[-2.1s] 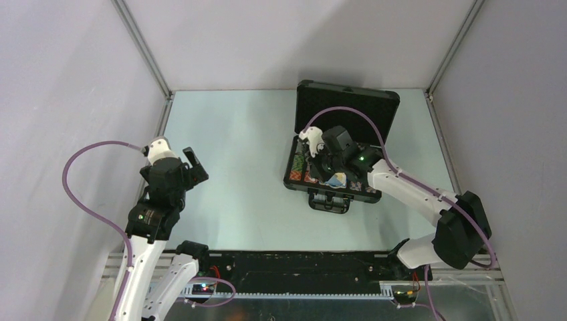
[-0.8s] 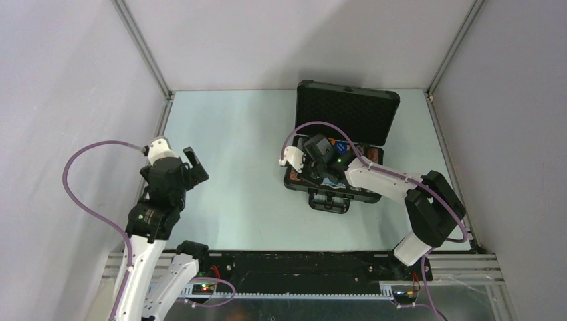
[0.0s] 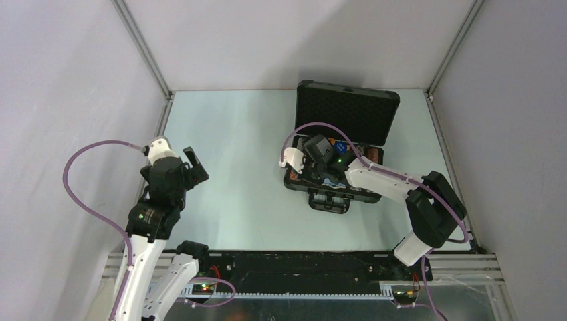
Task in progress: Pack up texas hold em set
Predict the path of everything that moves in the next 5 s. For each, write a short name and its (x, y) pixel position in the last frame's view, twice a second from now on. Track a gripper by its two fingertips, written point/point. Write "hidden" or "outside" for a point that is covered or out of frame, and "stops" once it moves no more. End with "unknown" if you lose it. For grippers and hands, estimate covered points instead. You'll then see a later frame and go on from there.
robot's right gripper: (307, 177)/(307, 177) (308, 179)/(308, 179) (307, 181)/(308, 178) (306, 183)/(308, 178) (306, 182)/(308, 175) (304, 169)/(308, 161) (328, 105)/(346, 102) (333, 76)/(351, 79) (342, 78)/(356, 82) (346, 83)/(352, 84) (346, 96)/(347, 96)

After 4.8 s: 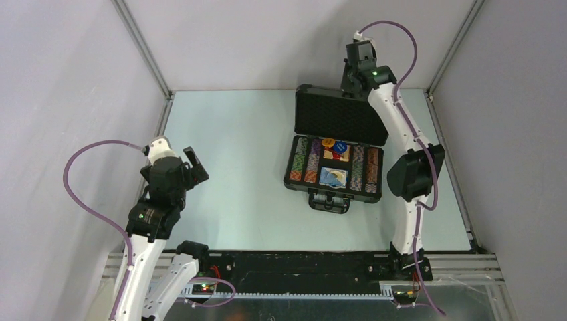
black poker set case: (338, 146) (336, 164) (335, 168) (335, 168) (335, 168) (335, 168) (335, 168) (335, 168) (331, 173) (326, 179) (311, 193)
robot's left gripper: (172, 176)/(199, 164) (172, 176)/(199, 164) (190, 174)/(216, 164) (224, 159)/(250, 152) (249, 117)/(273, 110) (255, 127)/(277, 122) (256, 178)/(278, 177) (264, 186)/(284, 185) (270, 191)/(290, 190) (267, 194)/(286, 194) (246, 182)/(265, 179)
robot's right gripper: (347, 88)/(348, 88) (346, 131)/(349, 131) (374, 148)/(384, 151) (398, 156)/(407, 163) (394, 161)/(401, 167) (396, 145)/(403, 152) (375, 131)/(383, 136) (370, 141)/(378, 145) (367, 141)/(373, 143) (355, 159)/(361, 161) (343, 194)/(350, 195)

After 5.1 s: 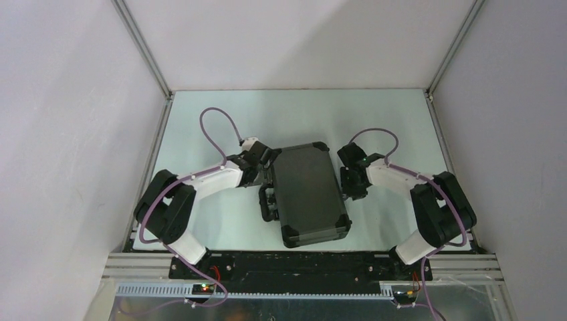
robot's left gripper: (246, 181)/(266, 178) (236, 165)/(259, 158) (228, 187)/(249, 178) (233, 201)/(252, 191) (243, 206)/(260, 198) (257, 201)/(269, 193) (245, 202)/(258, 194) (240, 204)/(256, 197) (241, 203)/(257, 198) (242, 204)/(259, 202) (243, 205)/(260, 202)
robot's right gripper: (344, 198)/(352, 198) (355, 164)/(372, 167) (320, 170)/(343, 168) (291, 193)/(315, 186) stops

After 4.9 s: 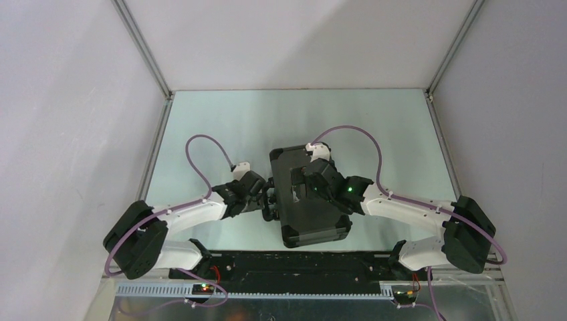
robot's left gripper: (243, 205)/(260, 202) (247, 200)/(263, 196) (253, 199)/(269, 196) (255, 198)/(270, 195) (256, 195)/(272, 192) (257, 194)/(273, 191) (259, 195)/(275, 193) (254, 189)/(271, 186) (246, 203)/(261, 200) (257, 200)/(257, 200) (265, 198)/(265, 198)
robot's right gripper: (292, 190)/(316, 185) (292, 190)/(316, 184) (292, 190)/(316, 184) (292, 190)/(316, 184) (292, 189)/(316, 184) (291, 189)/(316, 183) (291, 189)/(316, 183) (291, 189)/(315, 183) (291, 188)/(315, 183) (292, 187)/(316, 182) (325, 171)/(351, 172)

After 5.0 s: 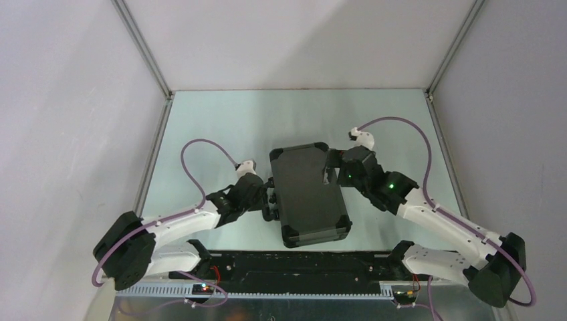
robot's left gripper: (265, 198)/(265, 198) (269, 195)/(269, 195) (270, 195)/(270, 195) (270, 196)/(270, 196) (271, 196)/(271, 196) (271, 196)/(271, 196) (272, 196)/(272, 196) (273, 197)/(273, 197) (274, 197)/(274, 197) (278, 195)/(278, 195) (276, 201)/(276, 201)
robot's right gripper: (324, 171)/(350, 172) (342, 174)/(367, 178) (341, 180)/(365, 184) (341, 181)/(365, 185) (341, 182)/(366, 185) (341, 181)/(366, 185) (342, 181)/(367, 184) stops

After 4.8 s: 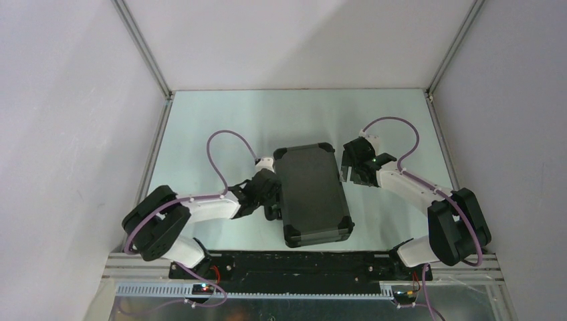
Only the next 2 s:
robot's left gripper: (277, 196)/(277, 196) (271, 201)/(271, 201) (244, 181)/(255, 180) (214, 180)/(241, 177) (191, 183)/(219, 178)
robot's right gripper: (346, 179)/(371, 182) (346, 178)/(371, 182) (342, 176)/(368, 178) (352, 177)/(377, 180) (358, 187)/(383, 191)

